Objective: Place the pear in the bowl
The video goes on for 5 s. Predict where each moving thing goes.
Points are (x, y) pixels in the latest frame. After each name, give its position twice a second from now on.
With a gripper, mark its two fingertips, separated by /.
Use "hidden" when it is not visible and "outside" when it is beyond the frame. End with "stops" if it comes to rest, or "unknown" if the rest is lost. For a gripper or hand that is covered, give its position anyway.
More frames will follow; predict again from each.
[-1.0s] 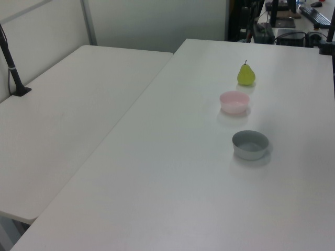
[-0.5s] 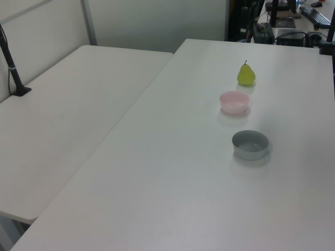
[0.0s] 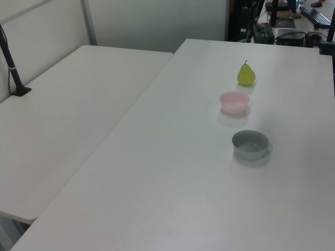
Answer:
green pear: (246, 76) (246, 76) (246, 76) (246, 76) (246, 76) (246, 76) (246, 76) (245, 73) (247, 57) (239, 66) (240, 86)
gripper: (249, 30)/(243, 39) (249, 30)/(243, 39) (253, 26)/(253, 35) (259, 22)/(259, 33) (253, 49)/(252, 59) (249, 63)/(248, 74) (247, 71)/(245, 81) (246, 71)/(244, 79) (247, 55)/(246, 63) (239, 63)/(237, 71) (240, 83)/(239, 92)

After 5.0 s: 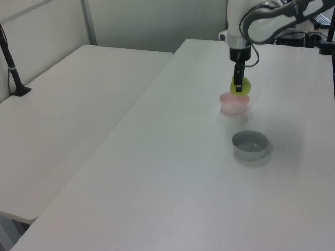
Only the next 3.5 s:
green pear: (240, 85) (234, 94) (234, 97) stops
gripper: (241, 82)/(239, 91) (234, 91)/(232, 100) (233, 94)/(230, 103) (233, 93)/(231, 103) (235, 84)/(231, 98) (239, 55)/(234, 67) (255, 33)/(249, 42) (255, 34)/(248, 41)

